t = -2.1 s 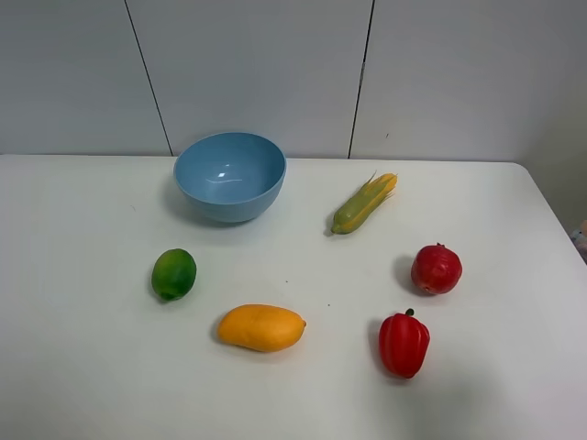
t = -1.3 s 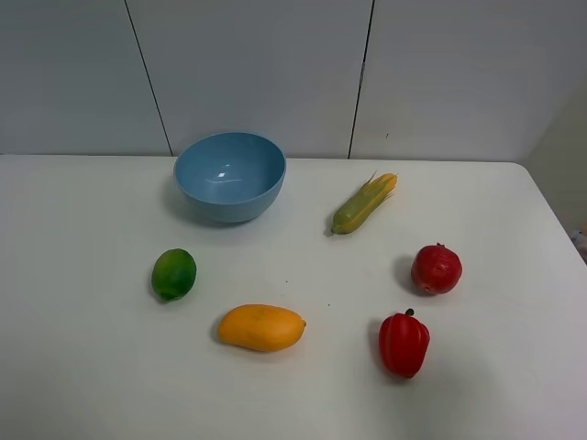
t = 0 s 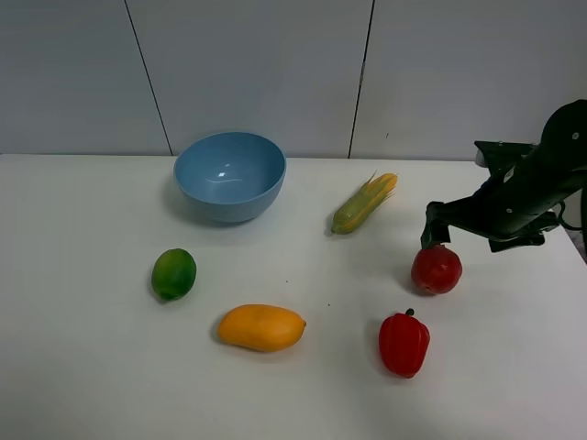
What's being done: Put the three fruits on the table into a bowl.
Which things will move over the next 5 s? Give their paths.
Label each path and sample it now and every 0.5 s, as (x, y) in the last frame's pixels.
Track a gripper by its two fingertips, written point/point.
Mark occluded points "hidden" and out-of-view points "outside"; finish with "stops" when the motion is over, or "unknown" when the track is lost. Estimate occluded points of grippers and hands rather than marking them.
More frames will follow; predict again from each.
red pomegranate: (437, 269) (437, 269) (431, 260) (382, 158) (281, 118) (241, 161) (238, 183) (243, 187) (218, 182) (222, 182) (224, 180)
right gripper: (426, 247)/(479, 236) (409, 264)/(462, 255) (400, 258)/(453, 254) (354, 150)/(405, 153) (255, 112)/(303, 112) (215, 140)/(266, 137) (209, 148)/(263, 142) outside outside outside outside

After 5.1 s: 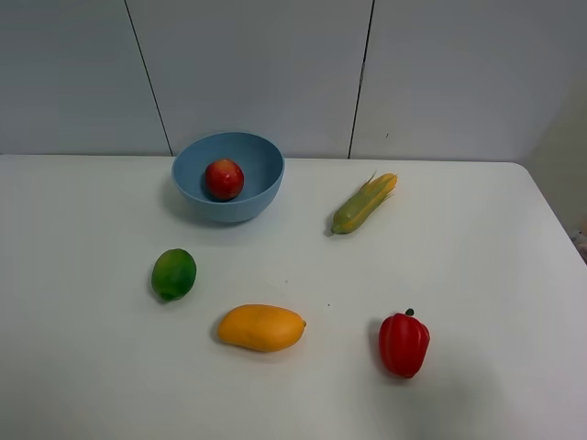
green lime: (173, 274) (173, 274) (173, 274) (173, 274) (173, 274) (173, 274) (173, 274) (173, 274) (170, 275) (165, 272) (179, 175)
left gripper: outside outside outside outside outside (114, 226)/(112, 213) (177, 253)/(170, 239) (186, 272)/(164, 259) (190, 281)/(154, 271) (186, 274)/(149, 265) (203, 174)/(166, 168)

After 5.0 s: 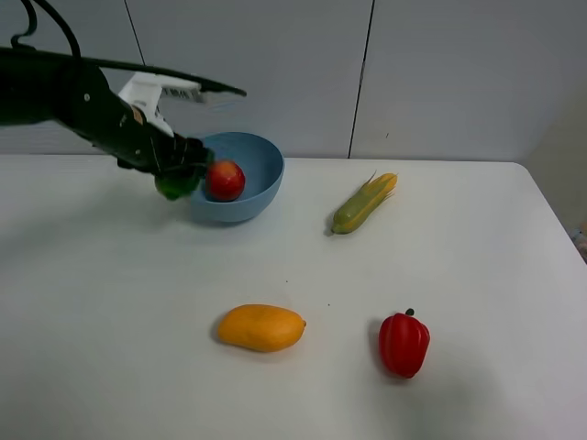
red pomegranate: (226, 181) (226, 181) (229, 180) (238, 177) stops
green lime: (178, 176) (196, 165) (207, 181) (213, 194) hidden (214, 194) (214, 194) (214, 194) hidden hidden hidden
orange-yellow mango: (261, 327) (261, 327) (261, 327) (261, 327) (261, 327) (261, 327) (261, 327) (261, 327) (264, 304) (267, 276) (254, 209)
left gripper: (202, 174)/(164, 169) (219, 167)/(183, 158) (238, 166)/(191, 154) (254, 168)/(213, 152) (265, 292)/(238, 262) (270, 342)/(249, 304) (272, 354)/(253, 313) (272, 353)/(254, 314) (276, 329)/(255, 291) (280, 299)/(256, 261) (269, 229)/(243, 197)

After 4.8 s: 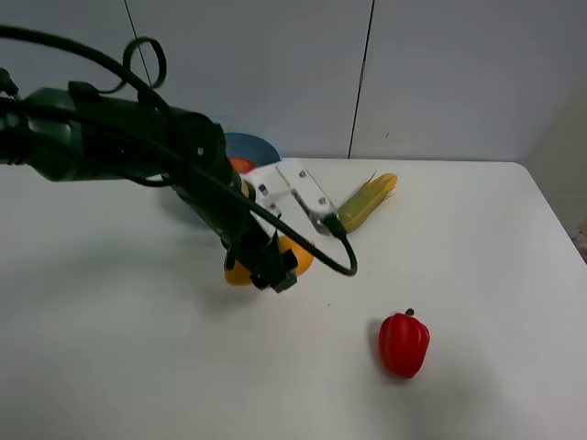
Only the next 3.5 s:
orange-yellow mango: (269, 258) (232, 136) (225, 164) (234, 177) (244, 189) stops
left gripper: (283, 280)/(257, 244) (248, 153)/(222, 127) (241, 177)/(216, 153) outside outside outside outside outside

